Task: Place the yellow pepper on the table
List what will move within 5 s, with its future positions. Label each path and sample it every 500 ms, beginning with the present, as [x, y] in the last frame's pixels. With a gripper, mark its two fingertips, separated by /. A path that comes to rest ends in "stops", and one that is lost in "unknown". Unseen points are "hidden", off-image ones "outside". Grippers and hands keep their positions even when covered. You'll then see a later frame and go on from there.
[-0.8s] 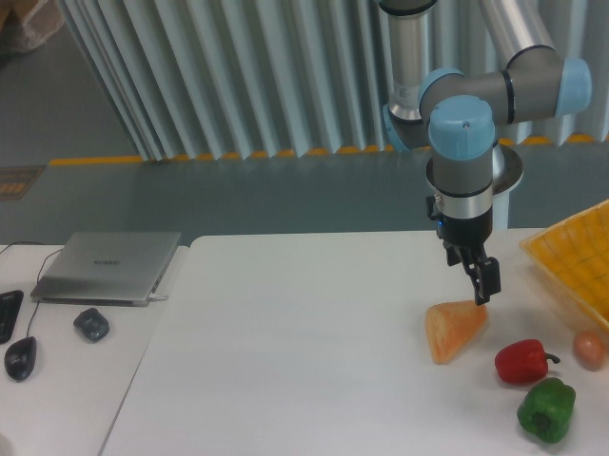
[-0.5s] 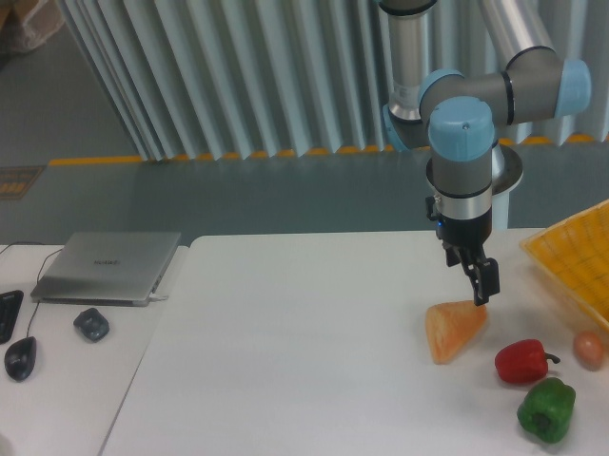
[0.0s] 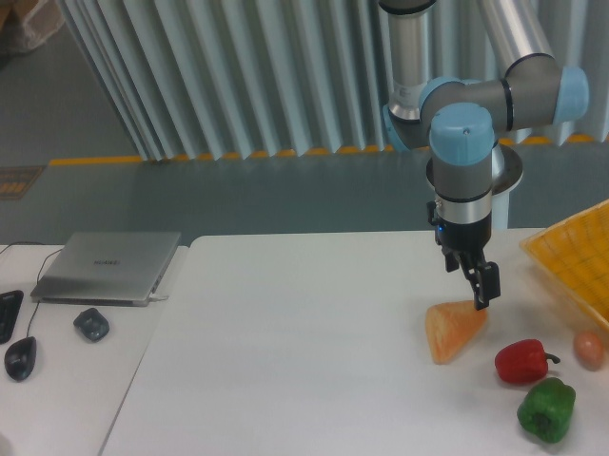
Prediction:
gripper: [480, 308]/[452, 273] [499, 308]/[470, 275] [514, 303]/[489, 268] [549, 294]/[522, 261] [600, 286]/[585, 249] outside outside outside outside outside outside

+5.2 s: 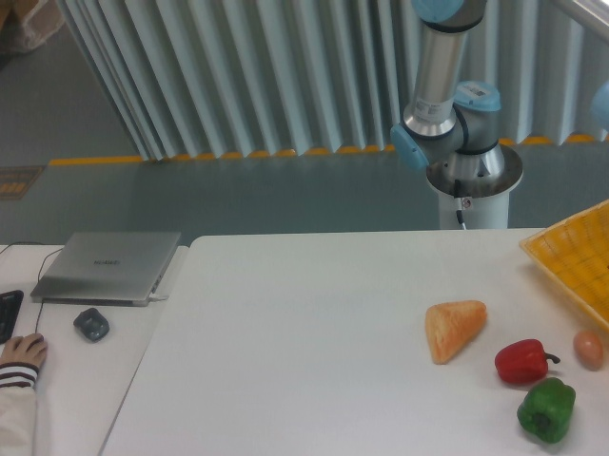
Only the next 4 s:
yellow bell pepper: hidden [585, 276] [533, 286] [505, 306] [493, 332] [485, 350] [484, 350] [479, 356] [474, 361]
gripper: outside [600, 285]/[592, 265] [544, 292]/[532, 272] [511, 315]/[497, 295] [502, 337]/[486, 322] [491, 356]/[475, 341] [494, 354]/[476, 335] [502, 355]/[468, 323] [484, 345]/[451, 313]

